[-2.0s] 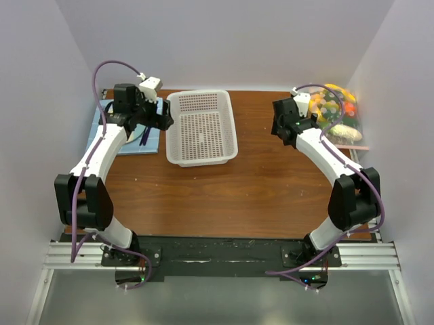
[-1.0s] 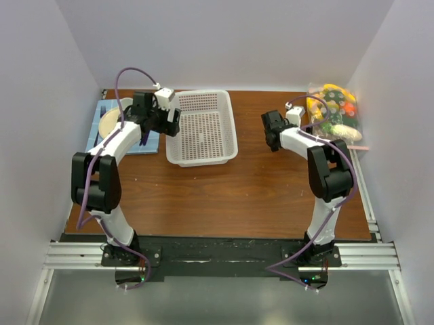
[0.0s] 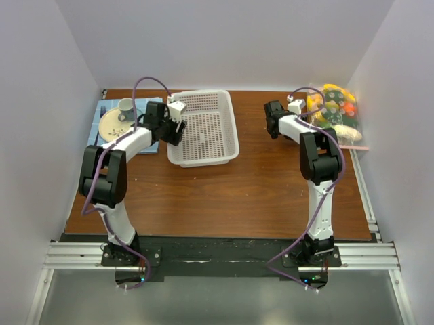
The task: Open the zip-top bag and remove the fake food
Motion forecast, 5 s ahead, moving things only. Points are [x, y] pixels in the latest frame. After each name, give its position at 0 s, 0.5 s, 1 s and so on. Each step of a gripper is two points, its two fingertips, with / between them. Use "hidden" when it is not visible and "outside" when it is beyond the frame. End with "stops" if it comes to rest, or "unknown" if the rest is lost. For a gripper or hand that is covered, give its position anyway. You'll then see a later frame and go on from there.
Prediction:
white perforated plastic basket: [203, 128] [203, 140] [210, 153] [215, 159] [220, 164] [224, 169] [224, 171] stops
clear zip-top bag of fake food: [336, 116] [336, 116] [330, 124] hidden hidden hidden [273, 122] [272, 99] [215, 114] [166, 140] [151, 149]
robot's left gripper: [168, 132]/[181, 139] [167, 146]/[176, 152] [176, 158]/[184, 165] [181, 166]/[189, 173] [181, 172]/[194, 186] [186, 178]/[196, 193] [186, 175]/[196, 192] [163, 136]/[179, 152] [139, 110]/[157, 130] [146, 120]/[160, 145] [144, 114]/[157, 135]
robot's right gripper: [304, 136]/[310, 137] [310, 140]/[316, 141] [310, 150]/[311, 150] [287, 143]/[288, 143] [295, 129]/[296, 129] [274, 117]/[275, 117] [267, 94]/[268, 94] [274, 46]/[275, 46] [183, 88]/[184, 88] [152, 98]/[153, 98] [145, 107]/[146, 106]

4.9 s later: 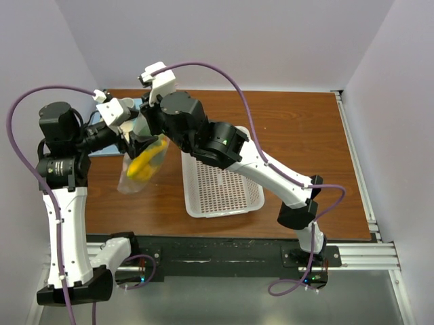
clear zip-top bag of fake food: [149, 149] [161, 154] [155, 165] [149, 171] [153, 172] [158, 174] [161, 180] [158, 181] [159, 179] [162, 173] [165, 173]
robot's left gripper: [143, 113]/[158, 135] [150, 124]/[153, 128] [151, 137]/[151, 137] [151, 147]/[151, 147] [155, 147]/[155, 147] [160, 152]/[160, 152] [161, 158]/[161, 158] [161, 158]/[161, 158] [160, 158]/[160, 158] [151, 118]/[161, 148] [157, 131]/[164, 153]
robot's right gripper: [145, 107]/[145, 106] [142, 111]/[142, 111] [145, 125]/[171, 108] [182, 136]/[198, 111] [175, 152]/[179, 132] [166, 145]/[170, 131] [163, 143]/[165, 130] [163, 151]/[163, 141] [158, 141]/[158, 141] [162, 136]/[162, 136] [162, 136]/[162, 136]

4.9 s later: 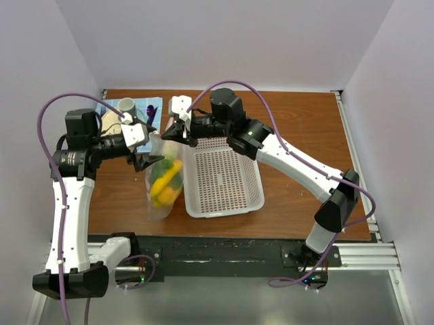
white perforated plastic basket: [222, 172] [222, 172] [222, 172] [222, 172] [222, 171] [233, 172] stops
clear zip-top bag of fake food: [165, 173] [159, 171] [157, 173] [151, 164] [152, 171] [158, 170] [166, 175] [167, 179] stops
robot's left gripper: [157, 130]/[164, 155] [161, 138]/[161, 138] [150, 146]/[150, 146] [144, 127]/[144, 127] [148, 139]/[148, 139] [154, 143]/[154, 143] [166, 159]/[166, 159] [167, 164]/[167, 164] [167, 162]/[167, 162] stops
robot's right gripper: [162, 136]/[162, 136] [164, 137]/[164, 137] [172, 140]/[174, 127] [167, 132]/[169, 126] [229, 148]/[229, 148] [261, 156]/[261, 156] [255, 132]/[259, 131] [175, 136]/[180, 125] [175, 155]/[176, 141] [167, 163]/[167, 152] [164, 159]/[164, 152]

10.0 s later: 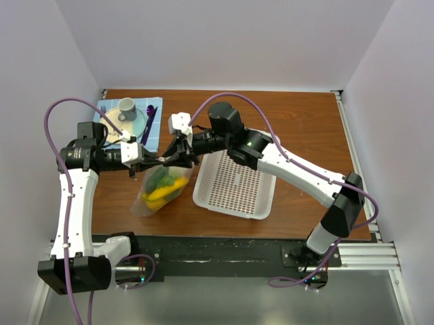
clear zip-top bag of fake food: [167, 179] [167, 179] [167, 179] [166, 178] [166, 177] [167, 175] [168, 173] [167, 173] [166, 171] [162, 167] [163, 162]
robot's left gripper: [166, 160]/[166, 160] [166, 157]/[167, 166] [164, 157]/[165, 161] [159, 152]/[161, 166] [161, 155]/[161, 155] [160, 153]/[160, 153] [160, 145]/[163, 158] [160, 140]/[162, 149] [161, 143]/[161, 143] [155, 135]/[155, 135] [150, 137]/[150, 137]
robot's right gripper: [163, 165]/[162, 157] [162, 160]/[162, 158] [162, 159]/[162, 157] [163, 151]/[163, 149] [163, 150]/[163, 148] [166, 144]/[166, 142] [169, 142]/[169, 141] [166, 146]/[166, 144] [165, 147]/[165, 145] [184, 137]/[184, 135] [219, 126]/[219, 125]

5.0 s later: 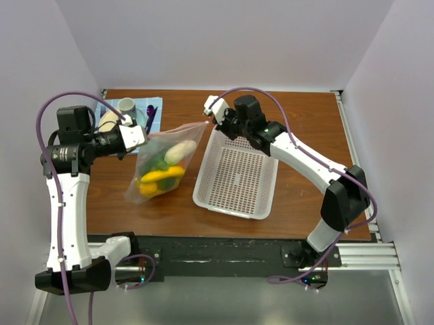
clear zip-top bag of fake food: [163, 162] [159, 171] [157, 173] [158, 174] [158, 175] [158, 175] [158, 175] [158, 175] [157, 179] [155, 185] [145, 197]
robot's left gripper: [150, 137]/[150, 137] [152, 145]/[152, 145] [153, 148]/[153, 148] [154, 151]/[154, 151] [156, 152]/[156, 152] [156, 152]/[156, 152] [156, 152]/[156, 152] [156, 153]/[156, 153] [153, 144]/[159, 164] [133, 126]/[146, 148] [123, 152]/[135, 164]
robot's right gripper: [220, 126]/[220, 126] [208, 124]/[209, 122] [183, 144]/[183, 144] [177, 136]/[177, 136] [184, 143]/[184, 143] [189, 139]/[189, 139] [183, 146]/[183, 146] [170, 150]/[171, 149] [164, 189]/[168, 178] [168, 200]/[173, 188] [162, 218]/[166, 204]

